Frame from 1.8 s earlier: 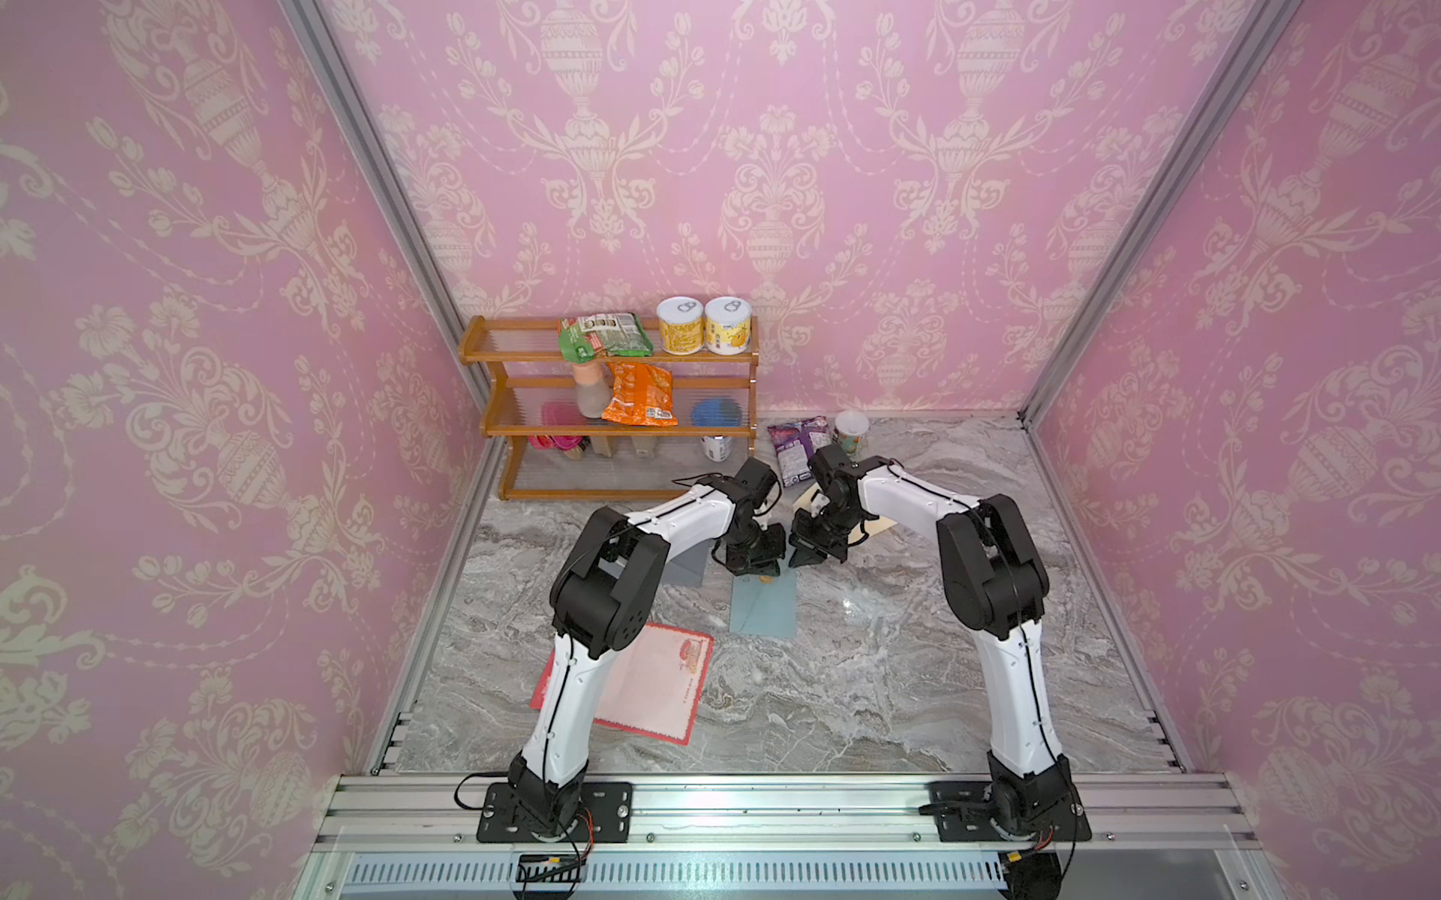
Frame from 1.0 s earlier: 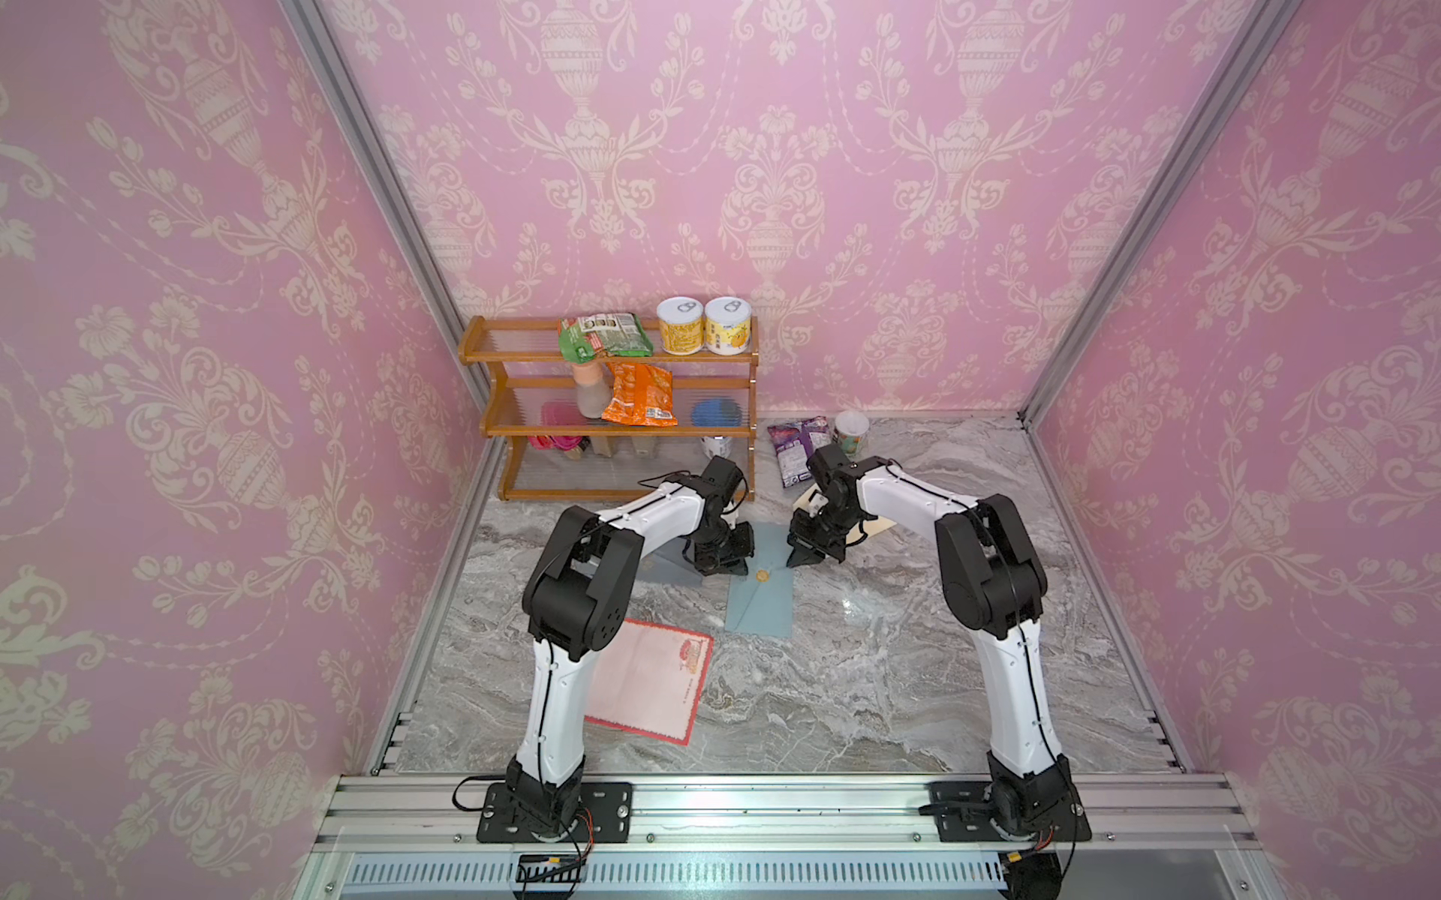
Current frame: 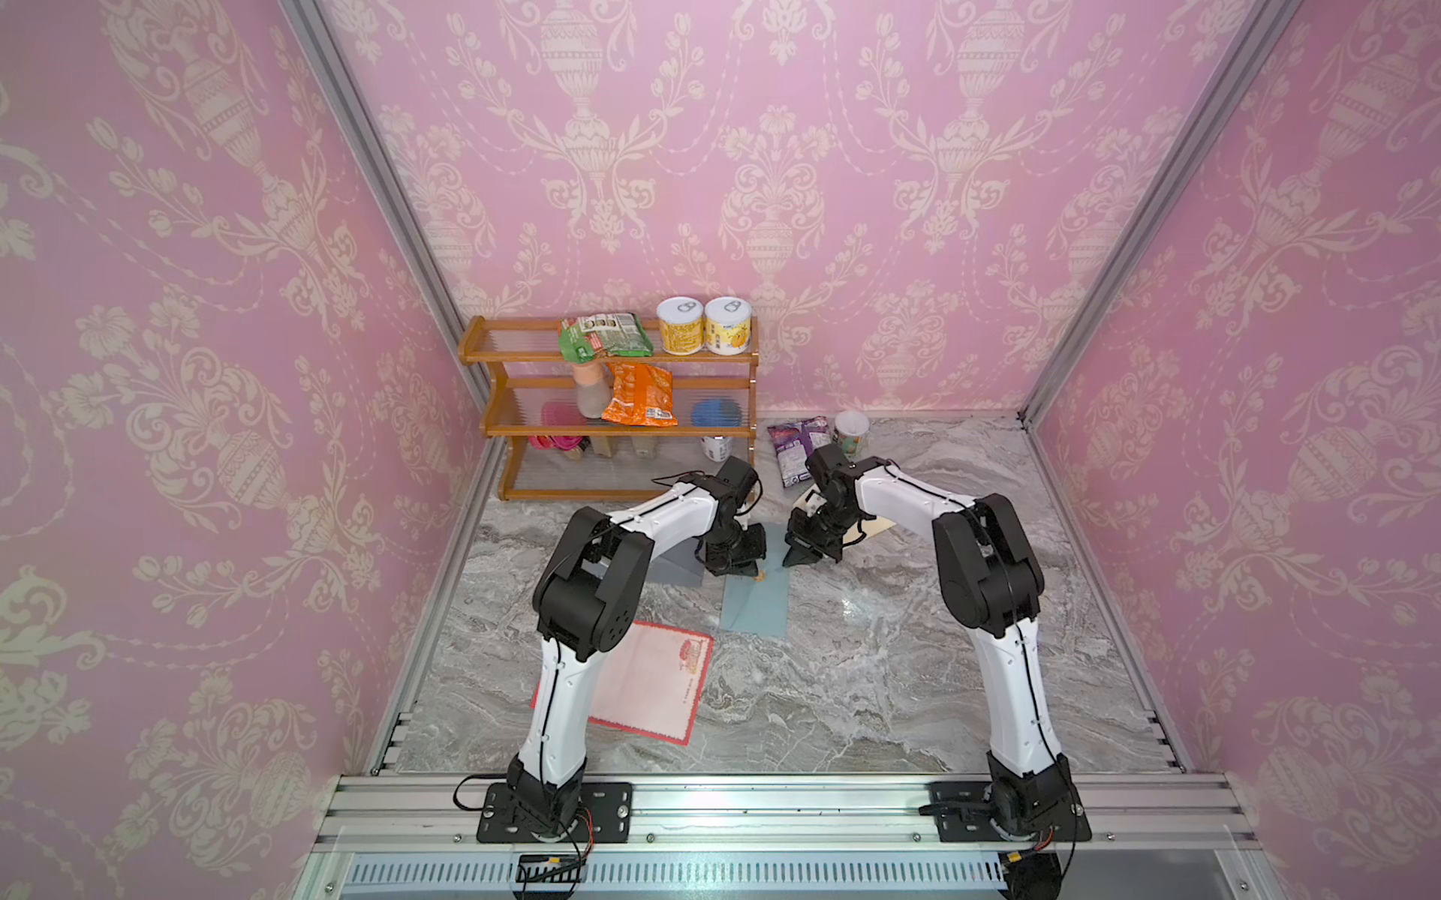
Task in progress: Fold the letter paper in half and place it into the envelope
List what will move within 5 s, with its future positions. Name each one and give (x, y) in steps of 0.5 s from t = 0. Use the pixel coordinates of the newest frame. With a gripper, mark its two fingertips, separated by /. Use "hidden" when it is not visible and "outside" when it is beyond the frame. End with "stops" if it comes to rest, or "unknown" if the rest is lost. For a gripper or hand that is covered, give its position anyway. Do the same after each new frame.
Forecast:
robot's left gripper: (756, 574)/(757, 574) (767, 572)/(767, 572) (745, 568)/(745, 568) (759, 567)/(759, 567) (748, 583)/(749, 583) (749, 578)/(750, 578) (749, 558)/(750, 558) (737, 538)/(737, 538) (733, 538)/(755, 538) (773, 500)/(811, 495) (727, 543)/(779, 541)
robot's right gripper: (785, 565)/(785, 565) (785, 565)/(785, 565) (781, 563)/(782, 564) (781, 563)/(782, 564) (779, 562)/(779, 562) (801, 568)/(801, 568) (826, 555)/(826, 555) (841, 548)/(841, 548) (885, 528)/(924, 558) (886, 519)/(926, 556) (839, 538)/(884, 569)

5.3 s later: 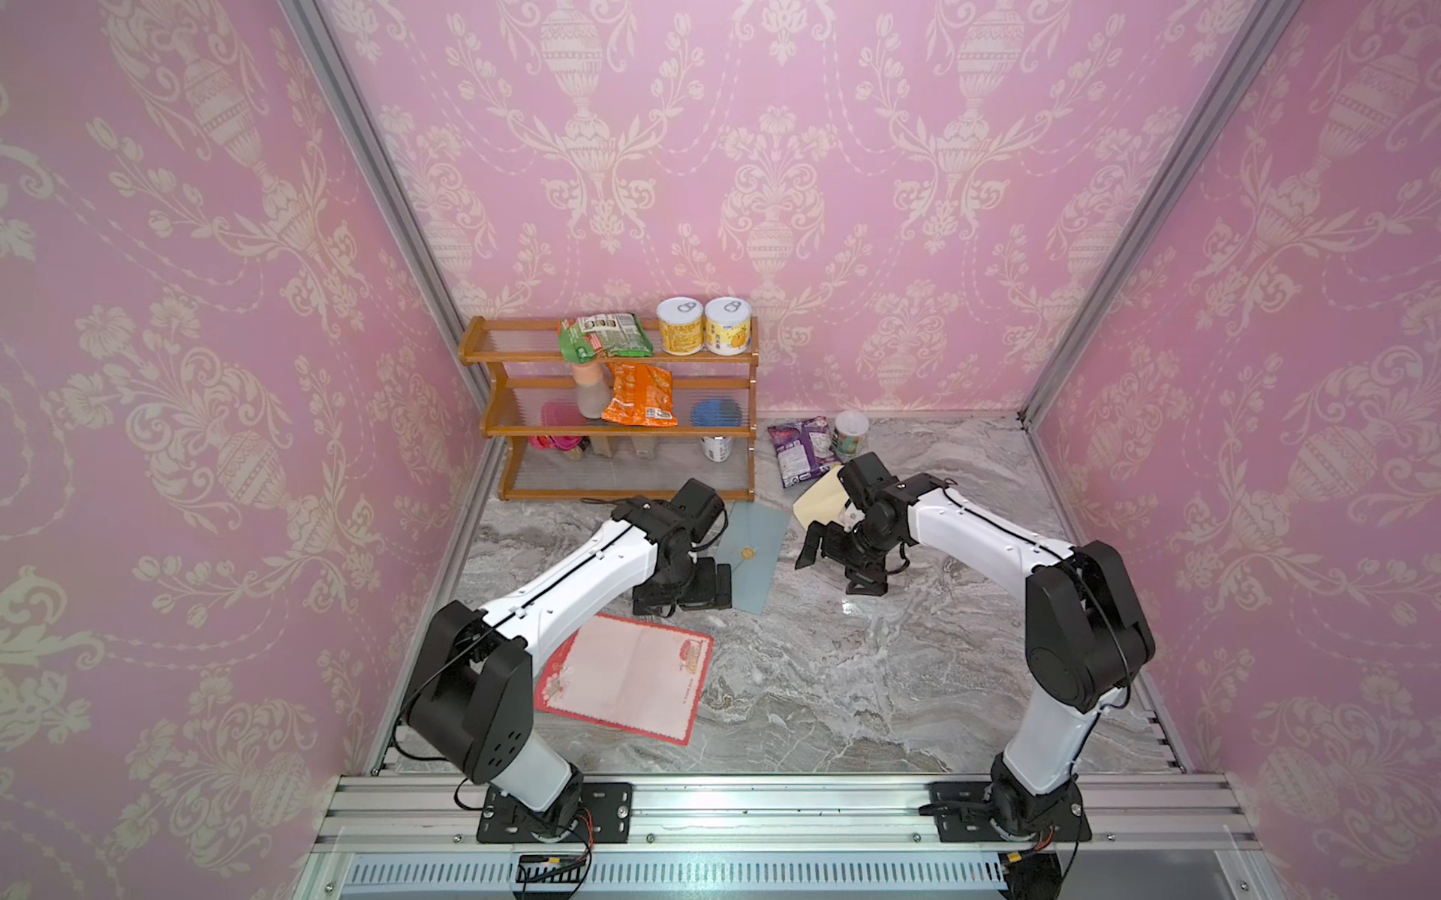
red-bordered letter paper: (624, 673) (624, 673) (630, 670) (683, 659) (743, 648) (802, 639) (802, 637) (800, 639) (794, 652) stops
light blue envelope: (748, 556) (748, 556) (748, 556) (763, 552) (781, 547) (800, 544) stops
robot's left gripper: (664, 610)/(723, 605) (624, 672)/(683, 663) (627, 672)/(683, 665) (677, 653)/(728, 644) (759, 634)/(806, 616) (796, 625)/(841, 604) (784, 591)/(785, 591) (784, 603)/(785, 603) (765, 635)/(766, 635) (763, 617)/(764, 617) (736, 652)/(737, 652)
robot's right gripper: (798, 565)/(846, 590) (782, 581)/(831, 603) (782, 581)/(831, 603) (796, 585)/(844, 610) (825, 591)/(873, 619) (843, 590)/(892, 619) (867, 633)/(867, 633) (864, 644)/(865, 645) (863, 615)/(863, 615) (846, 588)/(887, 611) (842, 614)/(892, 645)

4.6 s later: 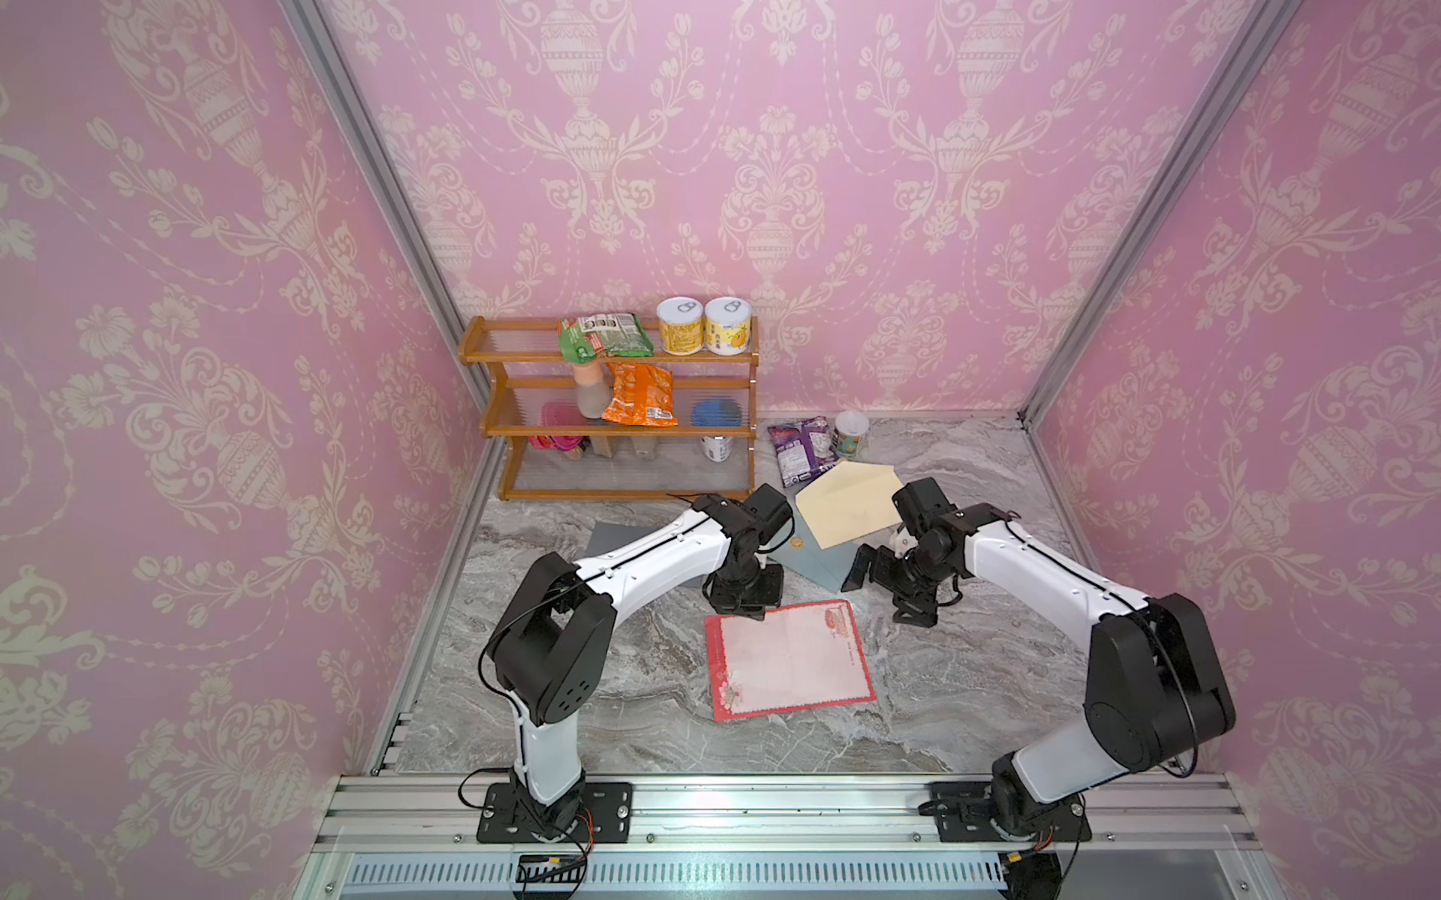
red-bordered letter paper: (788, 659) (788, 659) (788, 657) (787, 648) (793, 647) (809, 651) (825, 655) (825, 651) (815, 643) (801, 638) (790, 632)
robot's left gripper: (762, 618)/(762, 618) (729, 662)/(729, 662) (723, 671)/(724, 671) (733, 665)/(733, 665) (736, 665)/(736, 665) (758, 670)/(758, 670) (769, 669)/(769, 669) (773, 669)/(774, 669) (779, 659)/(779, 659) (748, 605)/(748, 605) (734, 593)/(734, 593)
robot's right gripper: (843, 589)/(892, 618) (843, 621)/(894, 652) (845, 645)/(894, 678) (804, 625)/(846, 659) (825, 635)/(870, 673) (850, 659)/(891, 708) (864, 653)/(892, 711) (850, 620)/(877, 674) (820, 601)/(852, 645) (784, 606)/(818, 647) (762, 586)/(799, 622)

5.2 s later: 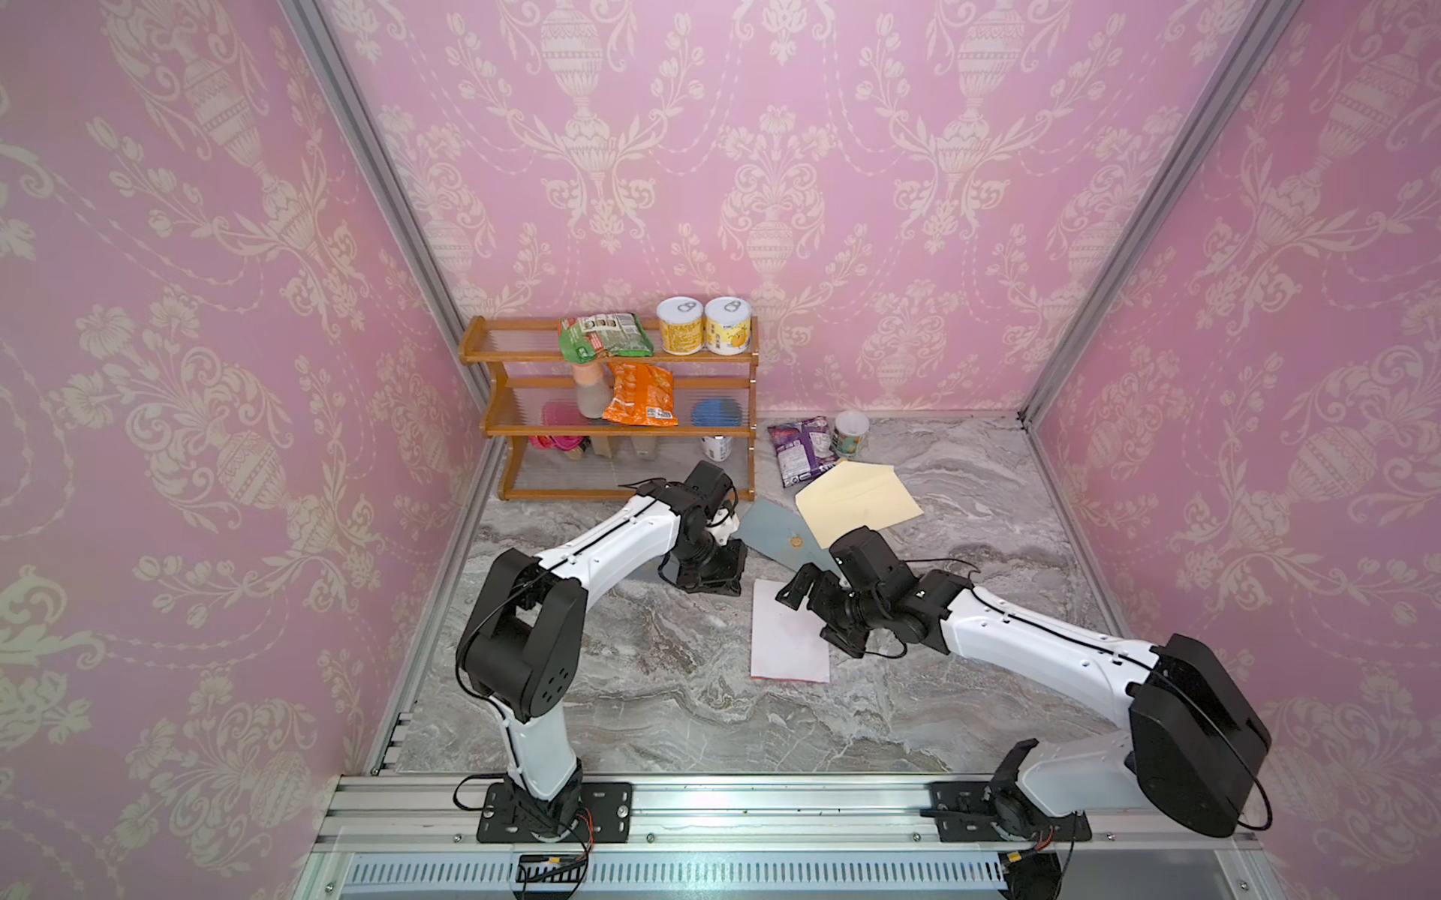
red-bordered letter paper: (790, 632) (790, 632) (793, 632) (783, 622) (779, 625) (779, 625) (779, 625) (768, 623) (775, 630) (761, 634) (760, 634)
robot's left gripper: (739, 593)/(739, 593) (756, 610)/(756, 610) (754, 630)/(754, 630) (751, 633)/(752, 633) (754, 610)/(754, 610) (757, 616)/(758, 616) (754, 619)/(755, 619) (755, 619)/(755, 619) (749, 625)/(749, 625) (732, 623)/(732, 623) (734, 660)/(735, 660)
robot's right gripper: (778, 597)/(820, 632) (813, 627)/(860, 665) (790, 620)/(832, 658) (775, 607)/(813, 645) (791, 619)/(835, 653) (800, 625)/(850, 654) (773, 612)/(818, 642) (755, 596)/(792, 628) (783, 594)/(828, 622) (790, 605)/(826, 620) (778, 593)/(802, 603)

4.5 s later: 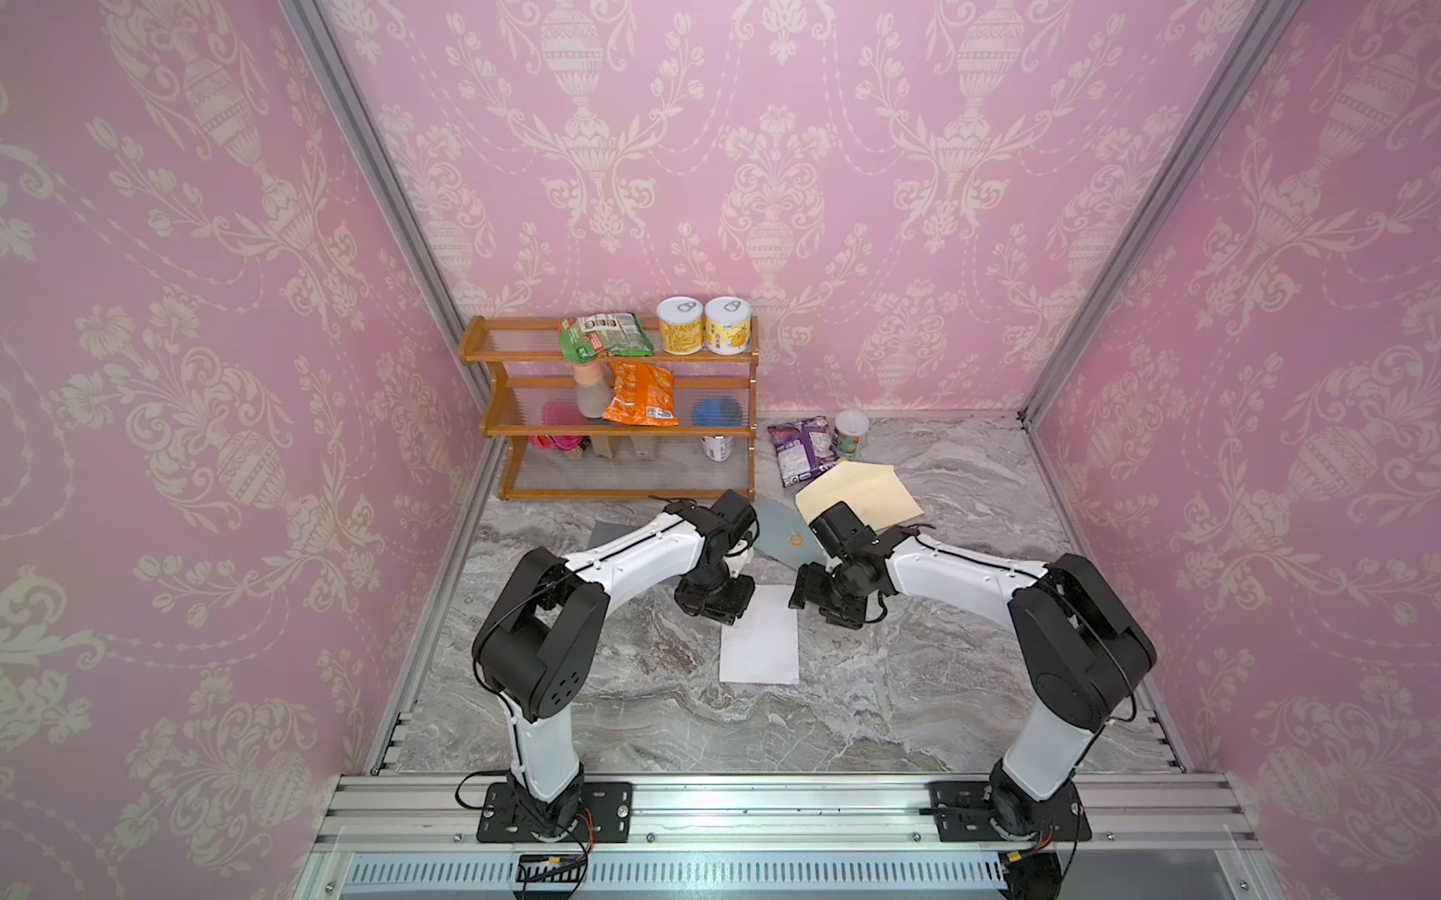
red-bordered letter paper: (761, 634) (760, 634) (758, 634) (757, 634) (752, 624) (743, 569) (732, 508) (733, 509) (741, 500) stops
robot's left gripper: (732, 623)/(732, 623) (734, 660)/(735, 660) (731, 666)/(731, 666) (731, 666)/(731, 666) (728, 631)/(733, 632) (691, 548)/(744, 529) (702, 549)/(743, 510) (712, 534)/(744, 490) (721, 512)/(742, 480) (737, 500)/(737, 500) (736, 504)/(736, 503)
robot's right gripper: (790, 605)/(826, 620) (778, 593)/(802, 603) (753, 582)/(774, 596) (760, 599)/(776, 613) (768, 616)/(769, 616) (761, 555)/(761, 556) (742, 473)/(742, 474) (750, 513)/(750, 514) (754, 497)/(754, 498) (759, 482)/(750, 507) (768, 480)/(762, 497)

